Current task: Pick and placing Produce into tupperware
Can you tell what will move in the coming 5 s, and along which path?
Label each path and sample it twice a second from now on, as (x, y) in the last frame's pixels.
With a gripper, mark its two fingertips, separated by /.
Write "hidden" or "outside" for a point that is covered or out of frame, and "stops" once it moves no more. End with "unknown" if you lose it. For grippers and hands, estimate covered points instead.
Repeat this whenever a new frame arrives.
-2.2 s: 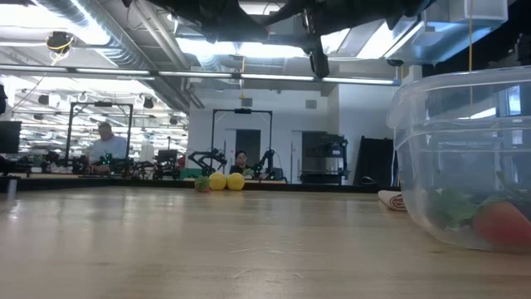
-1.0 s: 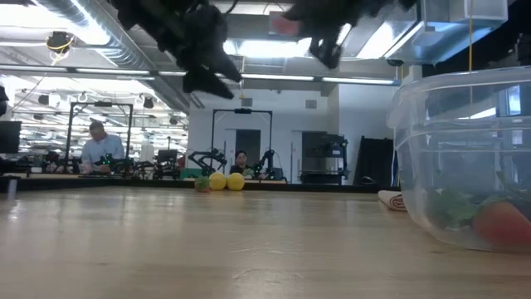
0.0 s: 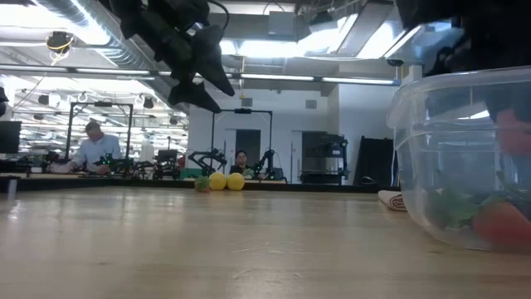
red strawberry: (516, 131) (517, 154) (518, 177) (520, 182) stops
robot's left gripper: (220, 112)/(232, 95) (222, 109)/(233, 92) (222, 109)/(233, 92) (222, 109)/(233, 92) (217, 113)/(230, 97) (197, 141)/(213, 136) (190, 172)/(207, 173) (190, 186)/(206, 188) (193, 190)/(209, 192) (197, 198)/(207, 200) (199, 198)/(207, 199)
robot's right gripper: outside/(515, 134) outside outside/(505, 151) outside outside/(430, 15) outside outside/(331, 23) stops

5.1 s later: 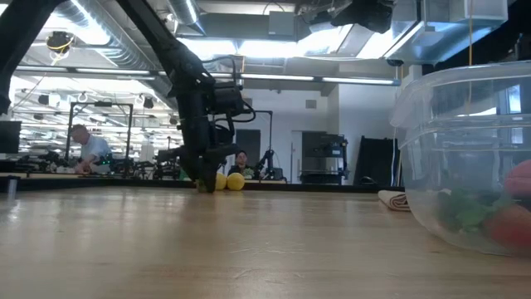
strawberry with green leaves: (203, 184) (248, 98) (263, 16) (263, 9) (263, 5) (265, 4) (272, 9) (279, 15) (349, 19) (441, 8) (504, 108)
robot's left gripper: (202, 194)/(210, 195) (255, 107)/(258, 102) (268, 21)/(269, 17) (269, 14)/(270, 11) (271, 7)/(273, 3) (272, 4)/(274, 1) (272, 4)/(275, 0) (267, 20)/(269, 11) (233, 79)/(243, 63) (231, 116)/(245, 100) (234, 150)/(251, 139)
robot's right gripper: outside/(332, 24) (304, 3)/(322, 41) outside/(280, 24) outside/(268, 26) outside/(266, 26) outside/(262, 18) outside/(260, 12) (261, 14)/(268, 30) (333, 10)/(334, 34) outside/(427, 20) (524, 93)/(486, 116)

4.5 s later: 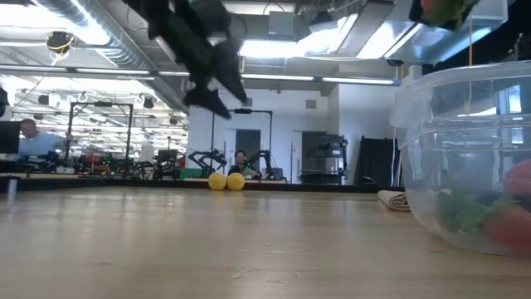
strawberry with green leaves: (441, 8) (504, 108) (454, 196) stops
robot's left gripper: (231, 116)/(245, 100) (234, 150)/(251, 139) (237, 146)/(252, 136) (229, 123)/(247, 114) (210, 161)/(229, 155) (208, 181)/(227, 179) (208, 183)/(227, 182) (209, 184)/(229, 181) (208, 184)/(226, 181) (205, 195)/(223, 194) (212, 190)/(227, 190)
robot's right gripper: outside/(427, 20) (524, 93)/(486, 116) outside/(476, 112) (425, 62)/(412, 86) (350, 52)/(355, 77) (334, 61)/(342, 83) stops

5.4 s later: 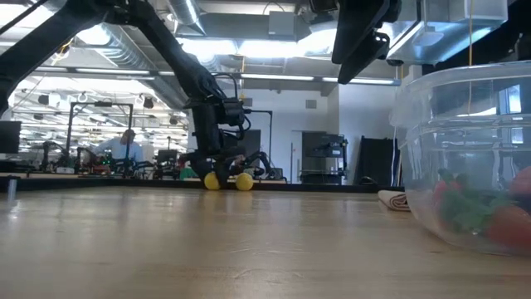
strawberry with green leaves: (505, 225) (505, 225) (505, 225) (505, 225) (505, 225) (505, 226) (505, 226) (503, 226) (497, 226) (492, 225) (492, 225)
yellow lemon: (213, 181) (211, 181) (232, 162) (297, 95) (362, 54) (408, 99) (453, 144) (479, 170) (486, 179) (493, 189) (494, 189)
yellow lemon: (244, 182) (246, 182) (246, 182) (243, 182) (236, 182) (226, 181) (215, 181) (203, 181) (187, 180) (172, 179) (162, 179)
robot's left gripper: (209, 191)/(222, 191) (207, 192)/(219, 192) (226, 186)/(237, 181) (305, 107)/(307, 83) (377, 46)/(379, 16) (448, 28)/outside (472, 91)/(492, 50) (444, 94)/(460, 52) (322, 70)/(331, 47) (236, 96)/(246, 88) (186, 124)/(199, 119)
robot's right gripper: (336, 65)/(341, 84) (336, 65)/(341, 84) (331, 66)/(344, 86) outside/(371, 26) outside outside outside outside outside outside/(393, 9) (343, 22)/(352, 39)

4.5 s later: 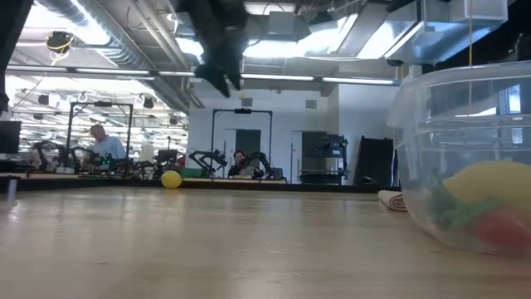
yellow lemon: (171, 179) (161, 179) (159, 179) (149, 179) (134, 179) (115, 178) (94, 178) (73, 178) (68, 178) stops
robot's left gripper: (232, 96)/(242, 89) (185, 126)/(198, 122) (183, 130)/(194, 129) (193, 128)/(204, 126) (179, 137)/(195, 137) (157, 163)/(177, 168) (135, 158)/(148, 167) (115, 161)/(120, 169) (83, 169)/(79, 179) (64, 171)/(59, 182) (64, 173)/(59, 184)
robot's right gripper: outside/(390, 10) (339, 23)/(347, 39) (305, 41)/(311, 55) (305, 54)/(314, 65) (302, 51)/(305, 65) (301, 58)/(304, 70) stops

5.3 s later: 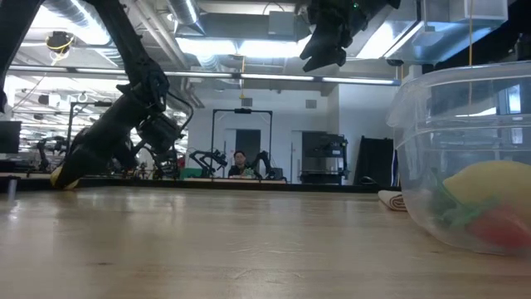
strawberry with green leaves: (492, 225) (492, 225) (492, 225) (492, 225) (492, 225) (492, 225) (492, 225) (475, 219) (461, 214) stops
yellow lemon: (494, 189) (494, 189) (494, 189) (494, 189) (494, 189) (494, 189) (494, 189) (505, 195) (514, 199) stops
yellow lemon: (65, 178) (62, 178) (64, 177) (143, 147) (228, 105) (326, 34) (410, 4) (432, 100) (449, 178) (449, 186) (449, 189)
robot's left gripper: (60, 174)/(56, 186) (54, 178)/(50, 189) (58, 181)/(54, 189) (68, 185)/(67, 189) (236, 121)/(237, 103) (325, 46)/(323, 31) (428, 10)/outside (465, 95)/(471, 58) (456, 89)/(460, 46) (324, 15)/outside (235, 42)/(236, 28)
robot's right gripper: (301, 58)/(303, 70) (300, 58)/(303, 70) (299, 57)/(301, 69) (299, 57)/(301, 69) (307, 62)/(312, 76) (391, 50)/(397, 72) (402, 27)/(406, 51) (399, 21)/(402, 46) (401, 21)/(403, 46) outside outside/(389, 6)

